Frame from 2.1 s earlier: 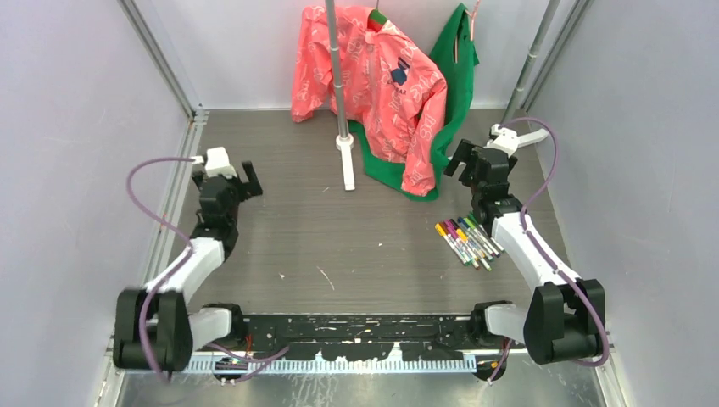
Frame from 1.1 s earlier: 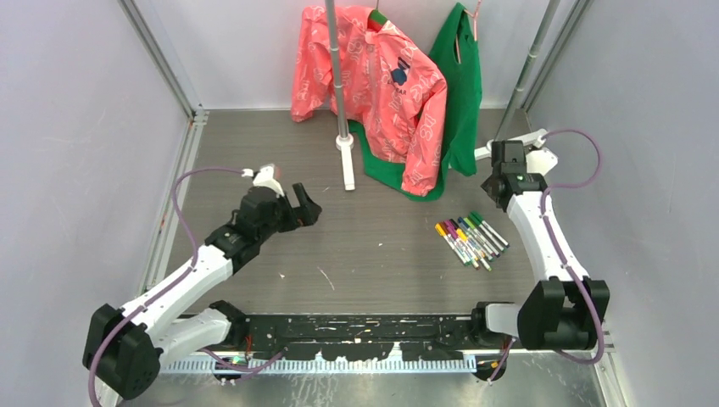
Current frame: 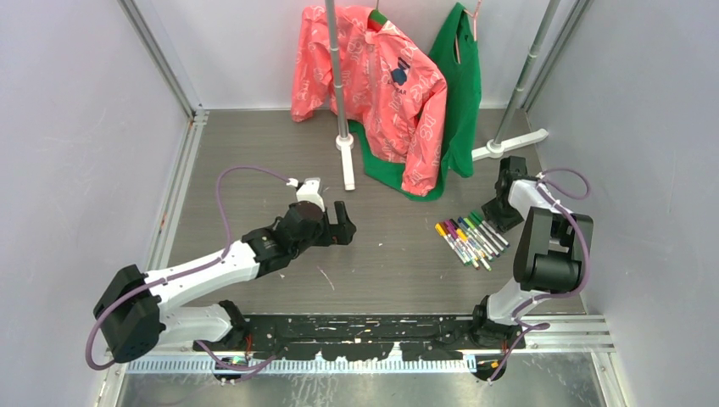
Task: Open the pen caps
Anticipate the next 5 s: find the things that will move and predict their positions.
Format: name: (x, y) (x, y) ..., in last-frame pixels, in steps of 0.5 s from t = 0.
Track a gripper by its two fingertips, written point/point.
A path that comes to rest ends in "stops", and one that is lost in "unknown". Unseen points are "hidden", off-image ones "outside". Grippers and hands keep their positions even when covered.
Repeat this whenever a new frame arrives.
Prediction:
green marker body: (491, 228) (490, 230) (488, 232) (479, 233) (462, 235) (446, 238) (434, 241) (423, 242) (418, 242) stops
green marker body: (486, 233) (486, 233) (484, 234) (476, 236) (459, 239) (443, 241) (431, 244) (421, 246) (416, 246) stops
green pen cap: (476, 216) (476, 216) (475, 217) (469, 218) (454, 220) (443, 221) hidden hidden hidden hidden hidden
green pen cap: (473, 219) (473, 219) (473, 219) (467, 221) (451, 223) (439, 225) hidden hidden hidden hidden hidden
yellow-capped marker: (452, 244) (452, 244) (452, 244) (444, 247) (428, 250) (413, 253) (400, 256) (390, 261) stops
magenta-capped marker: (462, 245) (462, 245) (462, 245) (453, 248) (436, 251) (422, 255) (410, 257) (400, 261) stops
yellow-capped marker: (474, 250) (474, 250) (474, 250) (464, 255) (447, 259) (432, 262) (421, 264) (412, 268) stops
purple-capped marker: (464, 241) (464, 241) (464, 241) (456, 243) (441, 247) (426, 249) (414, 252) (404, 256) stops
black-capped marker: (469, 239) (469, 239) (469, 239) (461, 241) (445, 244) (431, 248) (420, 251) (408, 254) stops
blue-capped marker: (475, 238) (475, 238) (475, 238) (468, 241) (451, 244) (436, 247) (424, 250) (413, 253) stops
lime-capped marker: (481, 237) (481, 237) (481, 237) (472, 239) (457, 242) (442, 245) (430, 247) (418, 250) (414, 251) stops
robot's left gripper: (324, 226)/(354, 226) (323, 231)/(353, 232) (319, 233)/(349, 233) (316, 238)/(346, 239) (311, 244)/(340, 245) (307, 253)/(336, 255) (302, 257)/(331, 257) (298, 263)/(328, 263) (304, 272)/(332, 272) (343, 271)/(357, 275) (372, 271)/(385, 276)
robot's right gripper: (491, 221)/(499, 232) (491, 221)/(499, 232) (491, 224)/(498, 236) (481, 228)/(488, 240) (464, 229)/(470, 241) (448, 230)/(454, 243) (434, 228)/(440, 240) (419, 227)/(426, 239) (417, 227)/(423, 240) (420, 230)/(425, 243) (426, 238)/(431, 250)

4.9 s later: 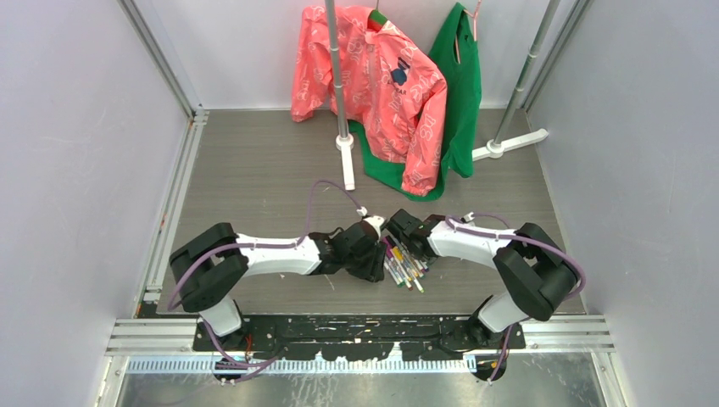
green marker body: (417, 246) (413, 251) (406, 250) (404, 253) (402, 251) (405, 246) (407, 243) stops
green marker body: (415, 250) (410, 253) (404, 253) (401, 256) (400, 255) (402, 252) stops
yellow-capped marker: (389, 264) (386, 265) (378, 268) (374, 270) stops
magenta-capped marker: (397, 264) (394, 266) (387, 269) stops
yellow-capped marker: (409, 270) (406, 272) (397, 276) stops
purple-capped marker: (400, 259) (398, 262) (390, 264) stops
black-capped marker: (404, 256) (401, 260) (395, 262) stops
blue-capped marker: (409, 255) (404, 257) (398, 259) stops
lime-capped marker: (412, 252) (408, 255) (401, 256) stops
robot's left gripper: (370, 272)/(383, 276) (369, 265)/(382, 269) (359, 263)/(372, 266) (348, 264)/(362, 269) (336, 244)/(357, 249) (339, 230)/(368, 239) (328, 237)/(354, 244) (314, 246)/(342, 248) (312, 244)/(340, 243) (309, 241)/(336, 238) (308, 241)/(336, 237)
robot's right gripper: (426, 238)/(431, 250) (422, 241)/(429, 253) (412, 244)/(419, 255) (408, 244)/(419, 257) (427, 249)/(443, 261) (428, 241)/(451, 246) (412, 241)/(434, 240) (411, 243)/(431, 241) (407, 245)/(425, 243) (410, 247)/(426, 245) (409, 250)/(418, 249)

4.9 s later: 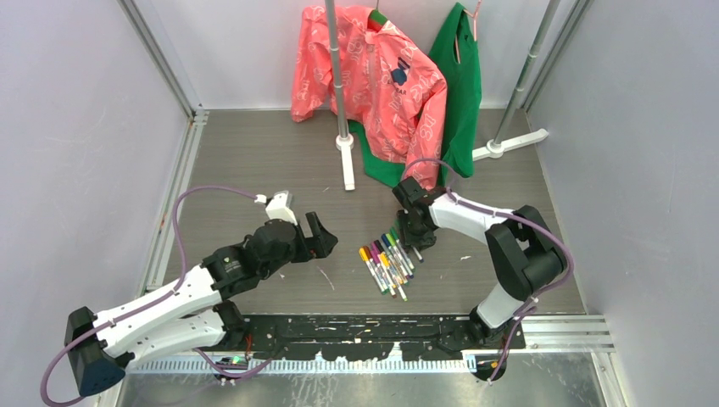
green marker body: (411, 242) (410, 241) (410, 230) (392, 233) (374, 236) (368, 229) (366, 229) (361, 236) stops
green pen cap: (401, 226) hidden hidden hidden hidden hidden hidden hidden (352, 225) stops
robot's left gripper: (308, 241)/(336, 237) (305, 242)/(335, 237) (317, 237)/(348, 231) (344, 227)/(370, 222) (362, 218)/(384, 213) (369, 215)/(381, 211) (373, 211)/(375, 210) (361, 210)/(363, 209) stops
robot's right gripper: (409, 250)/(420, 248) (410, 250)/(414, 249) (409, 237)/(412, 237) (393, 241)/(396, 241) (375, 253)/(378, 253) (368, 246)/(371, 246) (367, 245)/(369, 245) (363, 239)/(368, 239) (359, 234)/(366, 234) (354, 237)/(362, 237) (355, 241)/(359, 241)

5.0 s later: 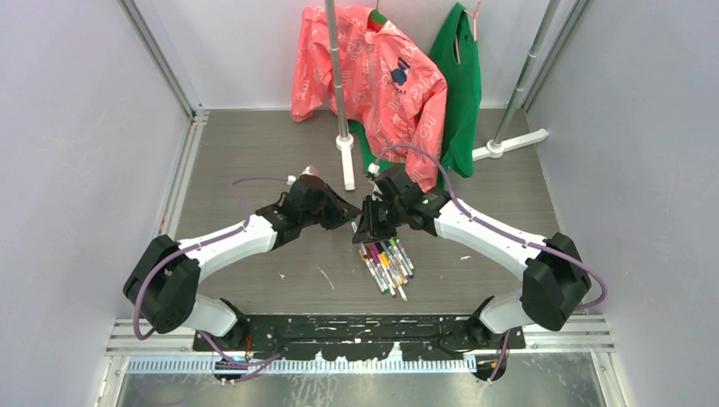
green marker body: (359, 238) (361, 238) (363, 238) (365, 236) (367, 273) (349, 258) (340, 234) (330, 228) (314, 234) stops
green pen cap: (353, 221) (353, 220) (353, 219) (355, 218) (319, 180) (314, 202) (297, 226) (289, 240) stops
robot's left gripper: (356, 213)/(358, 211) (356, 214)/(358, 212) (357, 214)/(358, 212) (359, 213)/(360, 211) (322, 176)/(322, 174) (317, 198)/(318, 197) (300, 223)/(302, 222) (290, 239)/(292, 238) (284, 244)/(291, 242) (280, 247)/(289, 243) (275, 231)/(287, 226)
robot's right gripper: (356, 240)/(358, 240) (357, 241)/(359, 241) (358, 241)/(360, 241) (362, 239)/(363, 239) (367, 278)/(369, 277) (349, 261)/(351, 261) (340, 240)/(342, 239) (330, 230)/(332, 230) (315, 235)/(319, 234) (309, 238)/(317, 236) (324, 232)/(334, 229)

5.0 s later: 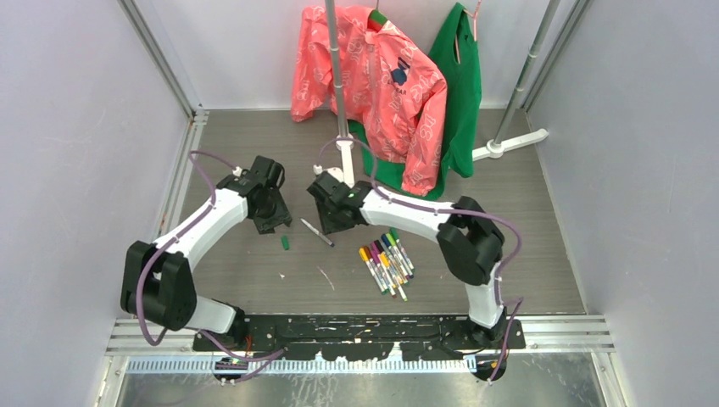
green marker body: (402, 248) (402, 248) (402, 248) (402, 248) (401, 248) (401, 249) (393, 245) (376, 238) (354, 238) (342, 236) (338, 236)
green pen cap: (393, 233) (393, 233) hidden hidden hidden hidden hidden hidden hidden (337, 217) (334, 216)
yellow-capped marker: (373, 271) (373, 271) (373, 271) (369, 272) (365, 273) (360, 273) stops
magenta-capped marker: (382, 271) (382, 271) (382, 271) (378, 273) (374, 275) (369, 277) (363, 279) stops
yellow-capped marker: (393, 277) (393, 277) (393, 277) (388, 279) (384, 281) (378, 283) (372, 286) stops
robot's left gripper: (275, 230)/(287, 224) (279, 232)/(291, 225) (285, 232)/(296, 224) (287, 230)/(298, 223) (288, 231)/(299, 223) (292, 228)/(303, 220) (299, 224)/(309, 216) (314, 217)/(324, 209) (334, 215)/(344, 208) (338, 213)/(348, 205) (335, 218)/(340, 214)
robot's right gripper: (328, 229)/(338, 226) (375, 230)/(386, 228) (400, 240)/(411, 239) (402, 244)/(412, 242) (401, 247)/(411, 246) (401, 249)/(402, 249) (406, 241)/(407, 241) (376, 233)/(377, 233) (351, 235)/(352, 234) (341, 233)/(342, 232) (337, 232)/(338, 232)

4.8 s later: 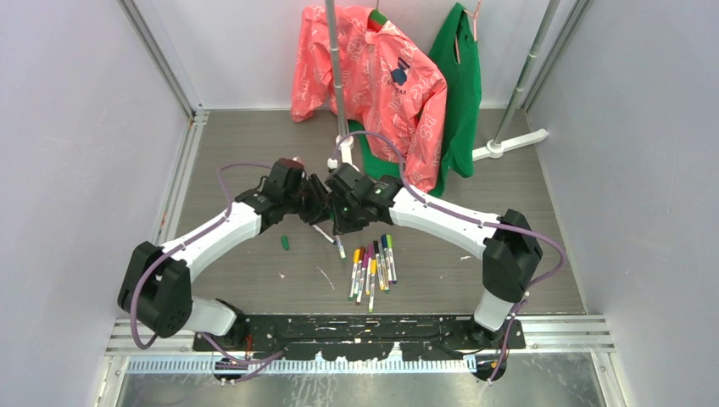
green marker body: (338, 235) (337, 237) (337, 238) (336, 242) (334, 244) (331, 239) (328, 234) (325, 231) stops
green pen cap: (334, 216) hidden hidden hidden hidden hidden (277, 238) (283, 248) stops
robot's left gripper: (335, 215)/(343, 209) (336, 218)/(337, 217) (335, 221)/(336, 220) (333, 216)/(334, 215) (308, 189)/(309, 188) (292, 209)/(293, 208) (271, 237)/(277, 234) (265, 253)/(275, 247) (264, 244)/(277, 235) (262, 235)/(277, 225) (274, 235)/(290, 225)
robot's right gripper: (337, 231)/(339, 230) (336, 232)/(337, 232) (332, 237)/(337, 236) (332, 240)/(335, 240) (345, 268)/(347, 268) (334, 248)/(337, 246) (332, 240)/(334, 238) (323, 231)/(326, 229) (319, 234)/(328, 228) (321, 226)/(333, 220) (359, 231)/(373, 227)

